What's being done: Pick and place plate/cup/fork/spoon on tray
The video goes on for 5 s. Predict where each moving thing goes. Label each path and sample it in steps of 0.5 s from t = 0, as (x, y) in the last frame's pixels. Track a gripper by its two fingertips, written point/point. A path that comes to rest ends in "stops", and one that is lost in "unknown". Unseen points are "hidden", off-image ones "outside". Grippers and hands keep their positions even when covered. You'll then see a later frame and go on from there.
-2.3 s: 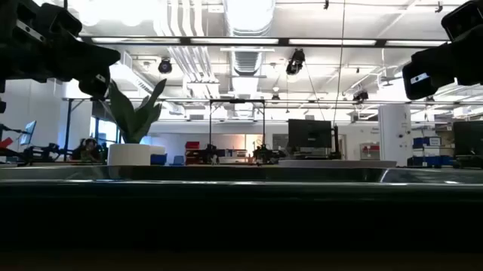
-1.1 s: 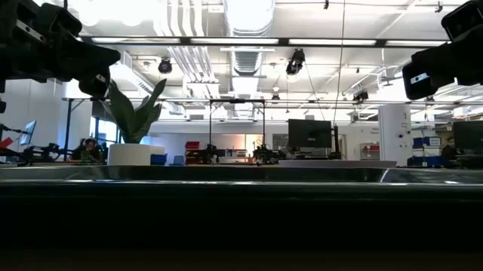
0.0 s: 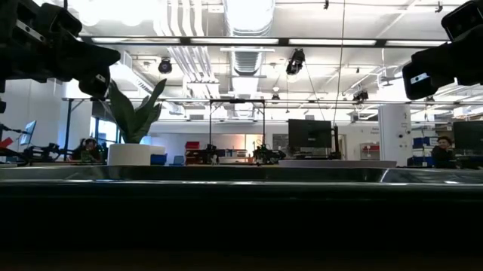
robot's left gripper: (117, 59)/(117, 59) (117, 59)/(117, 59) (117, 52)/(117, 52) outside outside outside (143, 18)/(138, 2) (151, 63)/(152, 52) (139, 57)/(142, 43) (5, 53)/(14, 49) outside
robot's right gripper: (417, 64)/(417, 65) (417, 64)/(417, 64) (398, 31)/(397, 31) (394, 1)/(394, 1) (395, 1)/(394, 1) (394, 1)/(394, 1) (393, 3)/(393, 3) (393, 3)/(393, 3) (393, 3)/(393, 3) outside outside

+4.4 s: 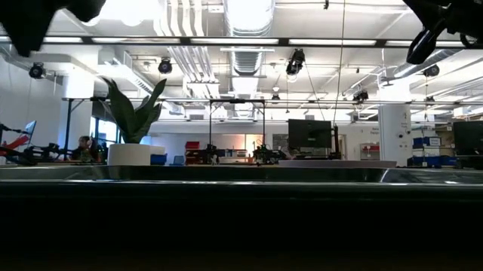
metal spoon with brown handle: hidden hidden hidden hidden hidden hidden hidden (54, 95) (59, 125) (62, 144) (63, 161)
robot's left gripper: (30, 52)/(38, 45) outside outside outside outside outside outside (113, 84)/(113, 84) (78, 124)/(78, 124) (67, 159)/(67, 159) (50, 182)/(51, 182)

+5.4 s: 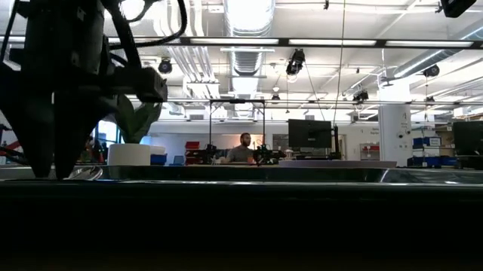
robot's left gripper: (50, 168)/(63, 168) (181, 112)/(190, 108) (231, 113)/(236, 110) (221, 126)/(226, 124) (219, 128)/(224, 126) (216, 132)/(222, 130) (204, 163)/(220, 160) (205, 166)/(222, 163) (201, 172)/(217, 169) (208, 176)/(211, 175) (217, 145)/(218, 145)

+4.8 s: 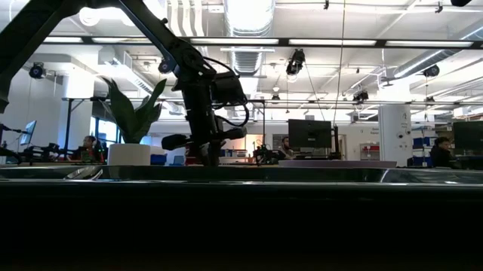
metal fork with brown handle: hidden hidden (103, 47) (74, 112) (72, 160) (93, 174) (98, 177) stops
robot's left gripper: (213, 173)/(213, 173) (213, 84)/(213, 84) (135, 76)/(135, 76) (112, 135)/(112, 135) (103, 166)/(103, 166) (94, 196)/(94, 196) (89, 183)/(104, 183) (118, 157)/(146, 152) (203, 24)/(217, 10) outside outside
robot's right gripper: outside outside outside outside outside outside outside outside (437, 34)/(437, 34) (419, 72)/(413, 75) (375, 111)/(370, 113)

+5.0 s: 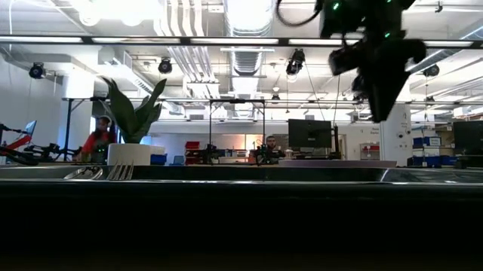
metal spoon with brown handle: (69, 175) (69, 175) (63, 175) stops
metal fork with brown handle: (98, 177) (98, 177) (92, 177) (88, 177) (88, 177) (88, 177) (88, 177) (89, 175) (91, 175) hidden hidden
purple plate: (337, 165) (337, 165) (341, 165) (343, 164) (332, 140) (305, 81) (278, 23) (269, 118) (223, 163) (241, 154) (246, 154)
metal tray: (245, 202) (245, 202) (241, 202) (237, 202) stops
robot's right gripper: (375, 111)/(370, 113) (342, 141)/(339, 144) (335, 159)/(332, 162) (328, 153)/(326, 156) (326, 164)/(326, 164) (313, 91)/(313, 91) outside (284, 71)/(284, 71) (252, 161)/(252, 162) (293, 138)/(293, 139) (301, 140)/(300, 141)

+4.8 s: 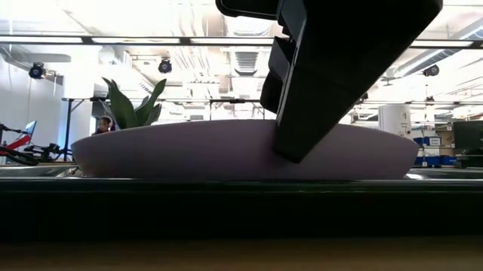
purple plate: (245, 153) (248, 156) (250, 159) stops
blue cup: hidden hidden hidden hidden hidden hidden hidden hidden hidden (394, 20) (357, 59)
robot's right gripper: (300, 140)/(300, 141) (314, 139)/(304, 152) (332, 38)/(320, 61) (452, 31)/(446, 42) outside outside outside outside outside (404, 18)/(404, 18) (355, 63)/(355, 63)

